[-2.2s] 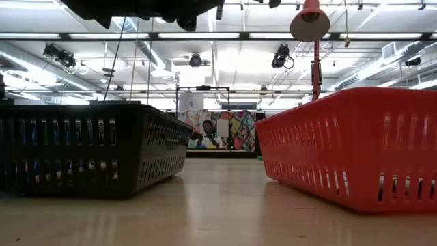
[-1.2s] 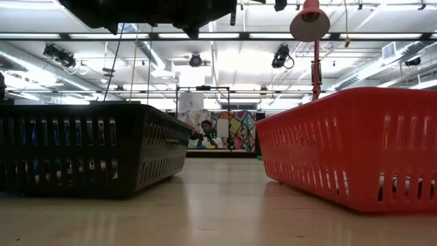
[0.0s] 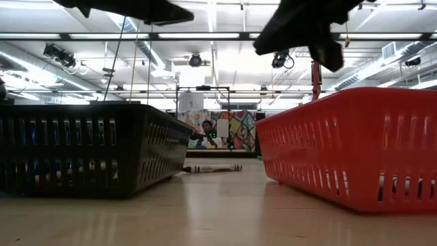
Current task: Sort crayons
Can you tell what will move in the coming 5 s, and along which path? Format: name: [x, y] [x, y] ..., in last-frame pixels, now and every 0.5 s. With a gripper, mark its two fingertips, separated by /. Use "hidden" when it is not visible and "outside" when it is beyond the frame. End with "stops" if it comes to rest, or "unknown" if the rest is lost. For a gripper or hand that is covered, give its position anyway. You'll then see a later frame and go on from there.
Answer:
dark crayon with paper wrapper: [212, 169] [212, 169] [212, 169] [212, 169] [212, 169] [212, 169] [212, 169] [212, 169] [213, 169] [215, 152] [245, 123]
robot's left gripper: [194, 15]/[193, 13] [189, 25]/[188, 23] [188, 28]/[184, 23] [180, 45]/[175, 39] [172, 63]/[167, 58] [171, 65]/[166, 61] [169, 68]/[164, 63] stops
robot's right gripper: [253, 47]/[254, 51] [258, 77]/[259, 79] [247, 82]/[248, 84] [207, 115]/[208, 115] [208, 133]/[209, 135] [212, 163]/[209, 160] [217, 171]/[214, 168] [218, 172]/[216, 170] [218, 171]/[218, 171] [219, 159]/[219, 159] [235, 125]/[235, 126]

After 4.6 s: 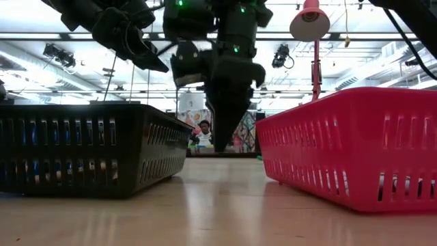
dark crayon with paper wrapper: [216, 148] [252, 117] [303, 91] [344, 74] hidden hidden hidden hidden hidden hidden hidden
robot's left gripper: [167, 70]/[162, 65] [168, 69]/[163, 64] [169, 68]/[163, 64] [176, 61]/[172, 59] [182, 48]/[179, 48] [182, 48]/[179, 48] [182, 48]/[179, 48] [184, 43]/[181, 42] outside [167, 7]/outside [135, 22]/[136, 16]
robot's right gripper: [220, 152]/[219, 152] [248, 118]/[248, 118] [311, 90]/[311, 91] [347, 78]/[347, 78] [342, 121]/[344, 121] [350, 177]/[354, 176] [360, 139]/[365, 141] [299, 97]/[303, 99] [266, 75]/[266, 77] [282, 65]/[283, 66] [300, 37]/[300, 38]

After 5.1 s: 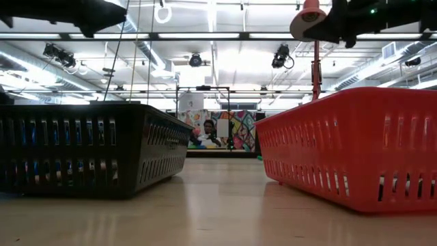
robot's left gripper: [129, 20]/[129, 13] [114, 31]/[114, 23] [119, 53]/[121, 47] [121, 79]/[124, 76] [122, 71]/[124, 68] stops
robot's right gripper: [302, 34]/[303, 35] [308, 41]/[308, 42] [326, 42]/[326, 43] [326, 54]/[326, 55] [328, 49]/[328, 50] stops

